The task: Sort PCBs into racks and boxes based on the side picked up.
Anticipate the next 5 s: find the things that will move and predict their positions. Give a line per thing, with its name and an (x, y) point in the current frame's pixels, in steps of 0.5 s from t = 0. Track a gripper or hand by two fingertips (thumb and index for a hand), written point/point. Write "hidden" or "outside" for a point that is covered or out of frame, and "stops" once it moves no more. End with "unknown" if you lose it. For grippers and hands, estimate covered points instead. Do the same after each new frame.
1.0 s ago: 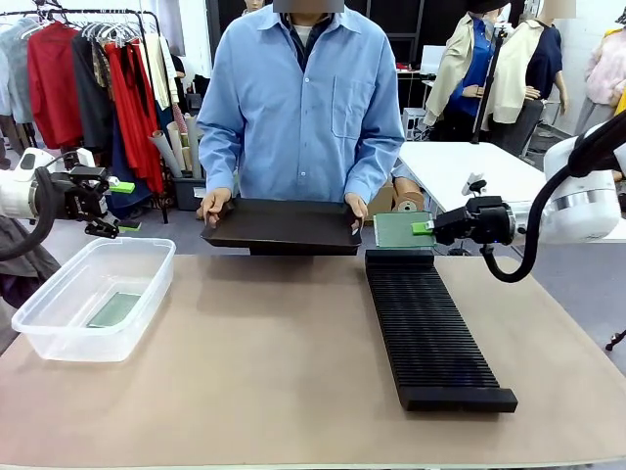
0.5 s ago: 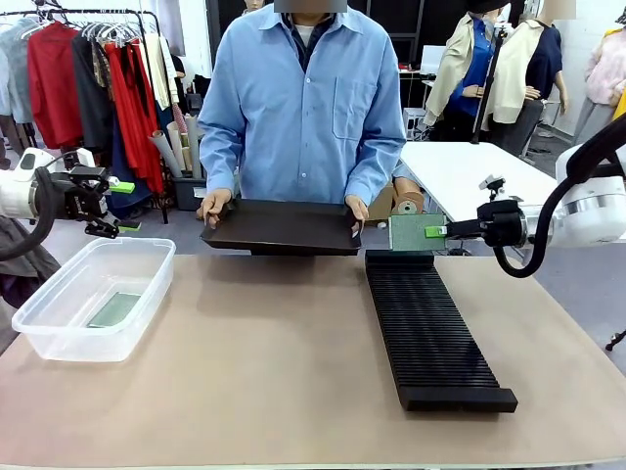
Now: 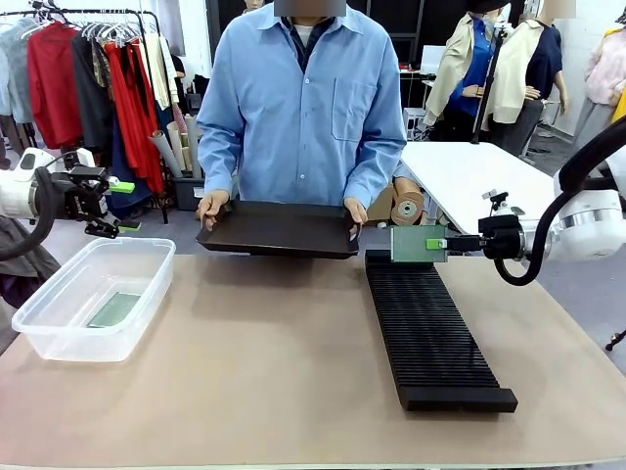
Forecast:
green circuit board: (419, 244) (417, 252) (415, 259) (409, 264) (407, 267) stops
robot's right gripper: (427, 244)/(428, 244) (425, 252)/(425, 252) (423, 258)/(423, 259) (416, 265)/(416, 266) (416, 269)/(416, 269) stops

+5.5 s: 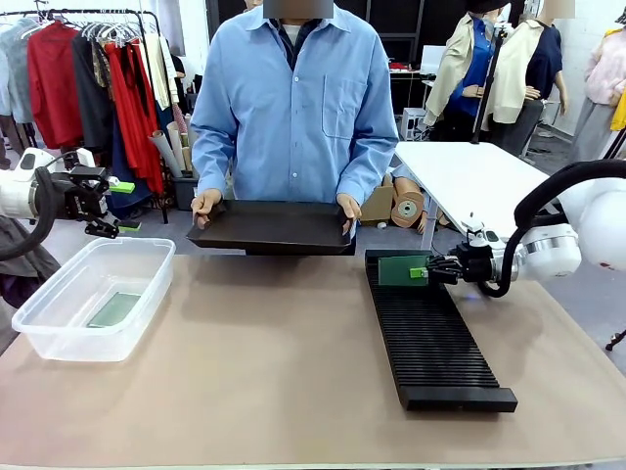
black tray: (270, 227) (271, 227) (272, 227) (273, 227) (276, 229) (276, 232) (276, 234) (278, 236) (281, 234) (283, 233) (286, 231)
hand on the left: (202, 213)/(195, 224) (202, 213)/(196, 224) (203, 212)/(197, 224) (204, 212)/(198, 224) (207, 215)/(199, 225) (207, 217)/(200, 227) (207, 220)/(200, 229) (209, 222)/(202, 231) (212, 220)/(204, 229) (215, 217)/(208, 227) (219, 213)/(211, 224)
hand on the right: (349, 216)/(353, 228) (350, 216)/(354, 228) (351, 217)/(355, 229) (352, 217)/(355, 229) (354, 220)/(356, 231) (354, 224)/(356, 234) (354, 226)/(356, 236) (356, 227)/(358, 237) (358, 226)/(360, 236) (361, 225)/(363, 235) (364, 224)/(365, 234)
robot's right gripper: (412, 272)/(412, 272) (413, 272)/(414, 273) (418, 271)/(422, 276) (423, 264)/(430, 274) (426, 263)/(433, 274) (426, 264)/(433, 274) (426, 264)/(433, 274) (433, 249)/(440, 259) (447, 219)/(457, 225) (447, 241)/(462, 230) (450, 239)/(458, 211)

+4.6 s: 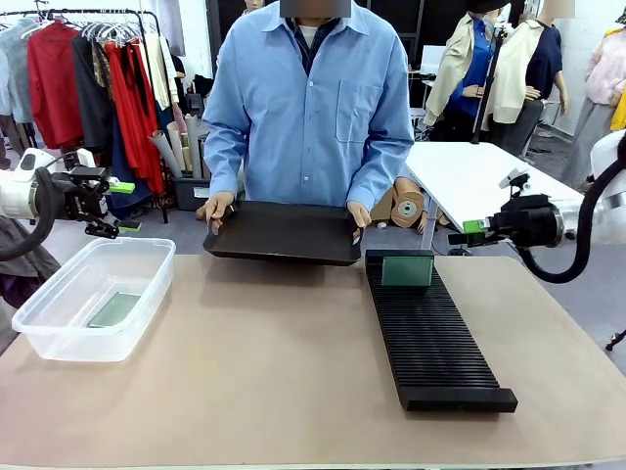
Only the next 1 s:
robot's right gripper: (449, 240)/(463, 226) (449, 239)/(458, 209) (445, 236)/(457, 202)

